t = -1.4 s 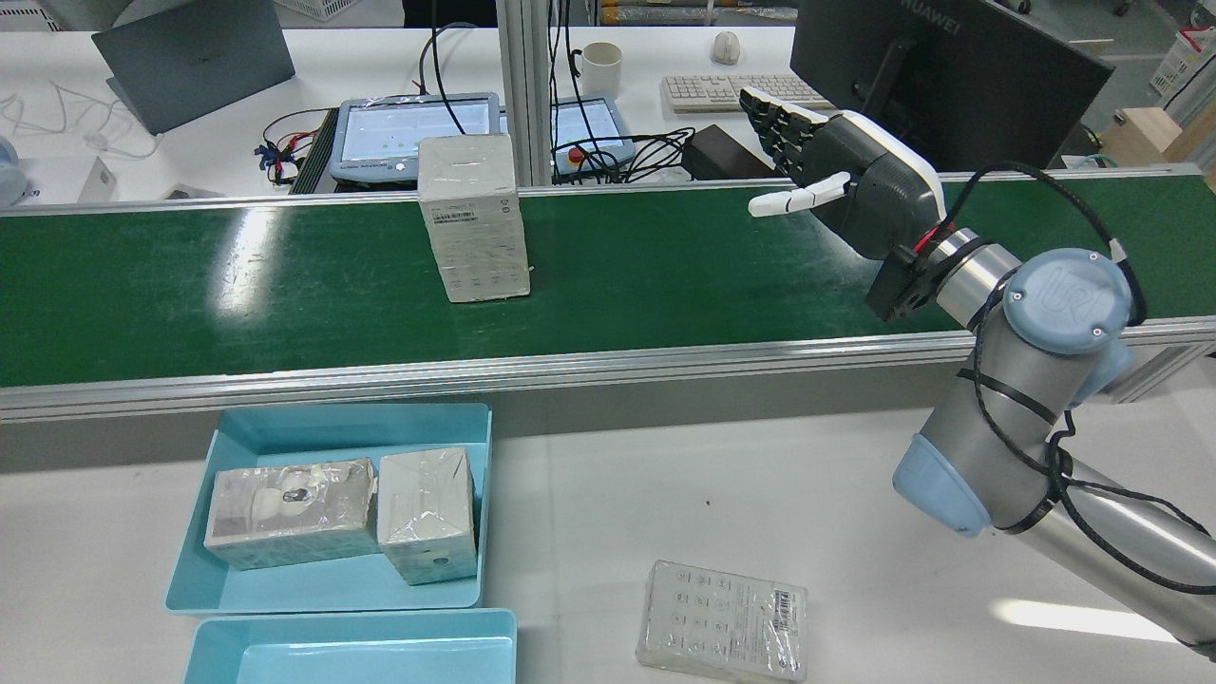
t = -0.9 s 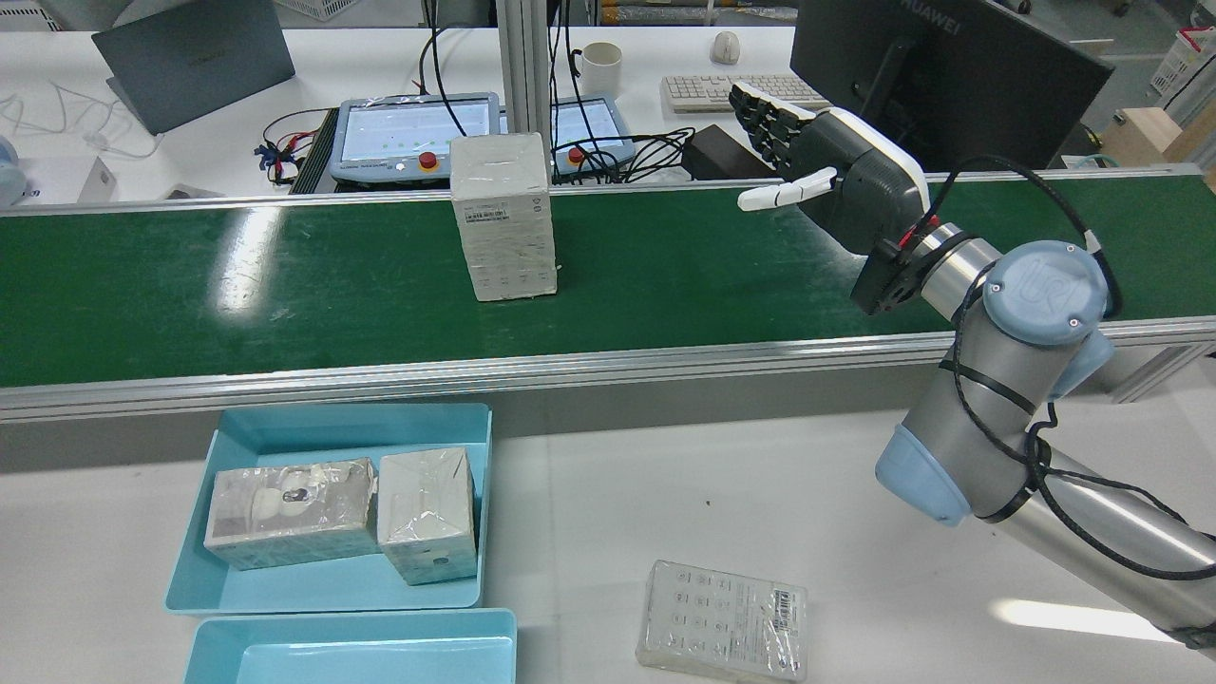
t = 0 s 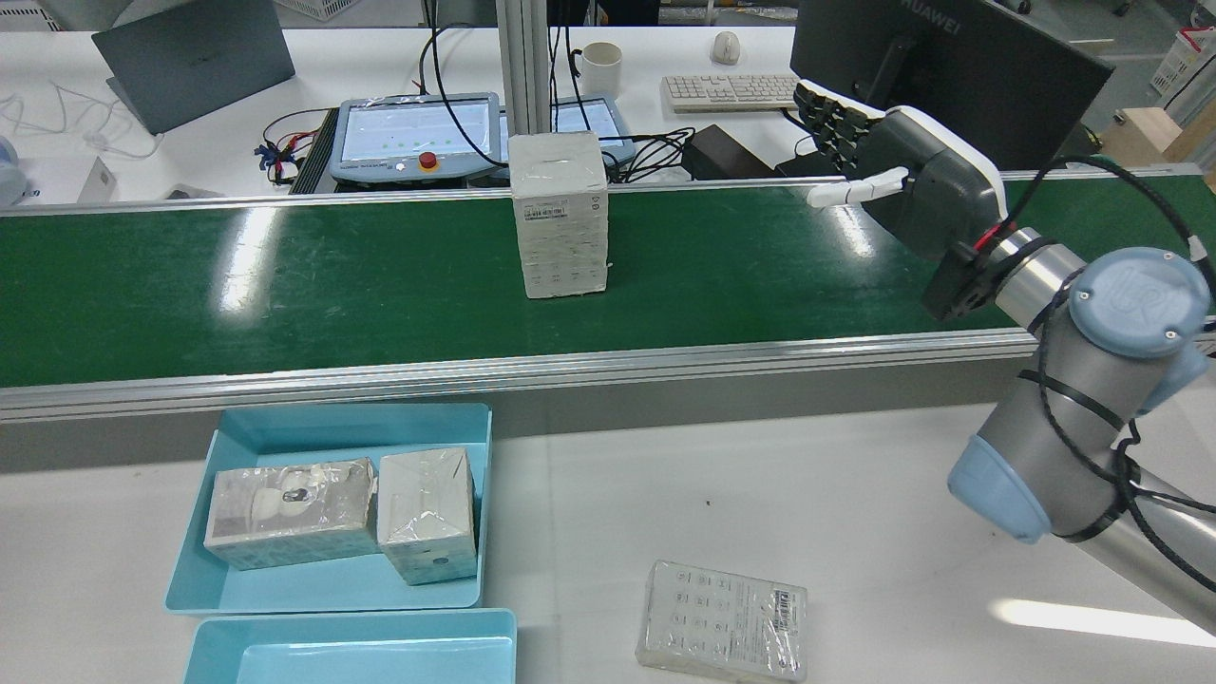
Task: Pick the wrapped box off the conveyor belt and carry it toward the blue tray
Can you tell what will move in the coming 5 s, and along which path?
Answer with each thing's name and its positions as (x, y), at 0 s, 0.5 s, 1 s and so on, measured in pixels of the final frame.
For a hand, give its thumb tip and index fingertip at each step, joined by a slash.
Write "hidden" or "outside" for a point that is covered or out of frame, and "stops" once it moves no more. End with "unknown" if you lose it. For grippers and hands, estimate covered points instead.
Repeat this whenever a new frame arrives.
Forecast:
tall wrapped white box: (560, 215) (589, 213) (619, 211) (647, 210) (675, 208) (703, 207) (732, 207) (762, 207) (785, 208) (807, 209) (825, 208)
wrapped white box: (428, 513) (428, 513) (289, 557) hidden hidden hidden hidden hidden hidden hidden hidden
shiny wrapped box with picture: (291, 513) (291, 513) (295, 513) (298, 512) (301, 512) (304, 511) (320, 489) (336, 467) (334, 473) (332, 479) (213, 479)
five-fingered robot hand: (809, 198)/(798, 85) (935, 228)/(920, 106) (1049, 177)/(1064, 63) (984, 160)/(997, 70) (918, 142)/(931, 77) (853, 125)/(864, 84) (832, 163)/(844, 89) (811, 201)/(823, 95) (811, 204)/(813, 109) (811, 206)/(804, 123) (820, 194)/(814, 124)

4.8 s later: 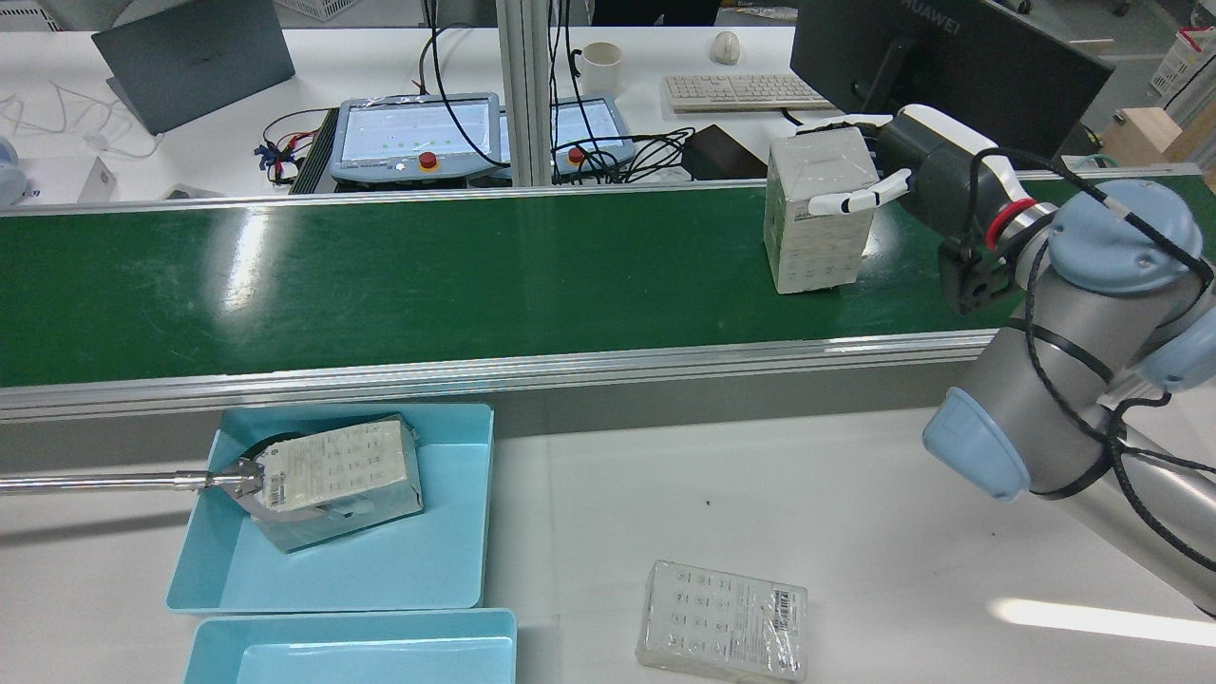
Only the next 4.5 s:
tall wrapped white box: (821, 209) (822, 202) (764, 188) (604, 239) (495, 363) (463, 444) (467, 460) (385, 509) (339, 535) (330, 539)
shiny wrapped box with picture: (331, 483) (95, 475) hidden hidden hidden hidden hidden hidden hidden hidden
five-fingered robot hand: (811, 207)/(798, 131) (825, 174)/(824, 109) (777, 157)/(767, 79) (623, 215)/(608, 121) (504, 353)/(493, 254) (455, 430)/(445, 334) (419, 491)/(421, 330) (384, 503)/(386, 322) (466, 438)/(465, 253) (625, 330)/(622, 144)

